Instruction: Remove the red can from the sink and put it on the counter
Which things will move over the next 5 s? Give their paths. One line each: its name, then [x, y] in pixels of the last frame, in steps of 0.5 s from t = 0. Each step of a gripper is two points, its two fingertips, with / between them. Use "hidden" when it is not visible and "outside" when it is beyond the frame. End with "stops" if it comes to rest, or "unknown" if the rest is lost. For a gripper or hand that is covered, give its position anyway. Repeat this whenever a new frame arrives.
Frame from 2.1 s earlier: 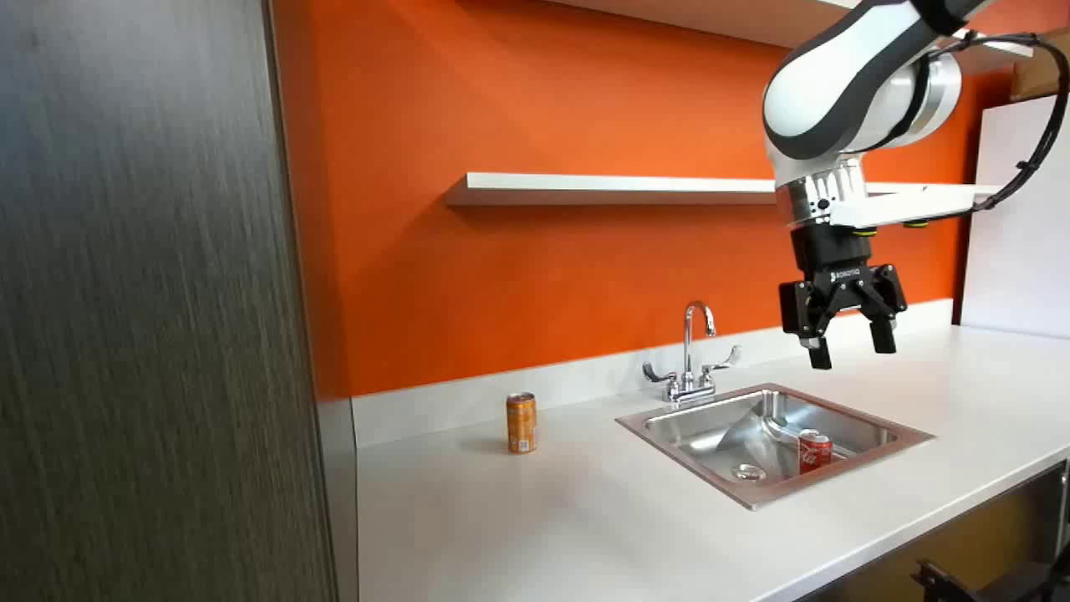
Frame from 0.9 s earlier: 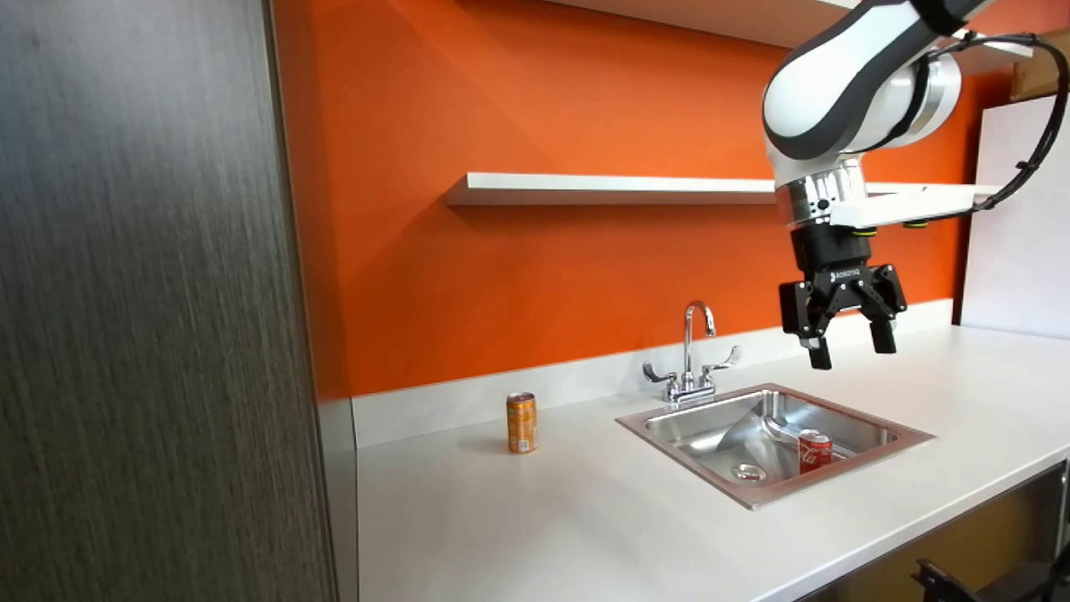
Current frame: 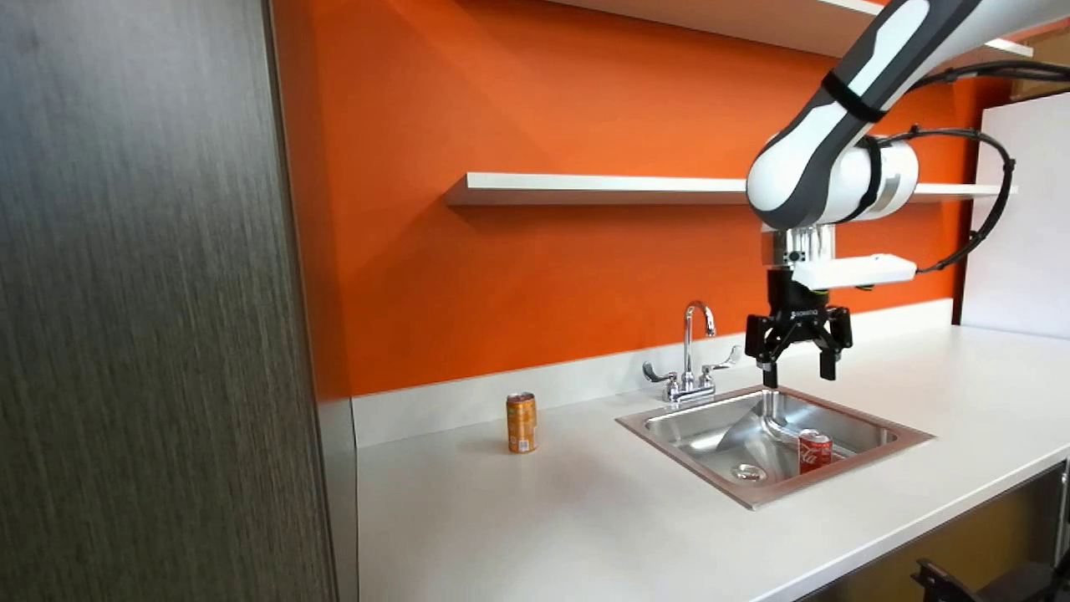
gripper: [824, 378]/[774, 387] [823, 403]/[775, 409] [816, 432]/[768, 435] [831, 439]/[783, 440] [840, 438]/[792, 439] [844, 438]/[796, 439] [846, 440]/[799, 441] [845, 446]/[798, 446] [844, 449]/[798, 449] [835, 454]/[804, 454] [833, 454]/[802, 454]

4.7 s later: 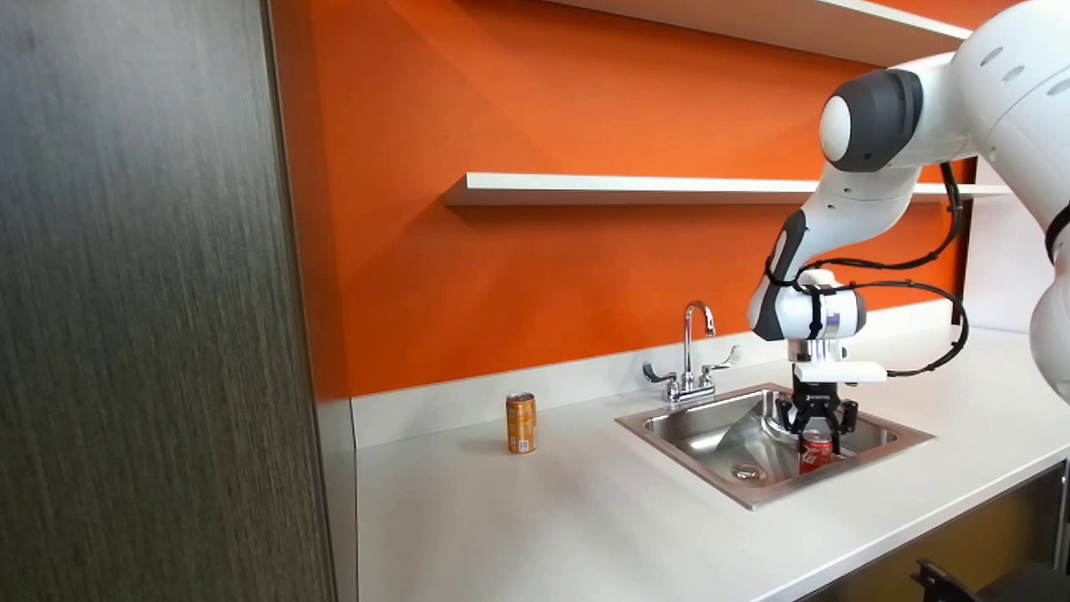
red Coca-Cola can: [814, 463] [813, 461] [815, 453] [820, 436] [817, 412] [805, 388] [767, 374] [728, 386] [702, 408] [685, 432] [670, 454]
gripper: [835, 454]/[804, 454] [832, 454]/[801, 454] [835, 450]/[804, 450] [841, 432]/[809, 432] [849, 407]/[816, 408] [829, 375]/[797, 379] [788, 360]/[758, 366] [745, 369]/[718, 378] [717, 388]/[693, 400] [696, 412]/[673, 425] [686, 435]/[663, 448]

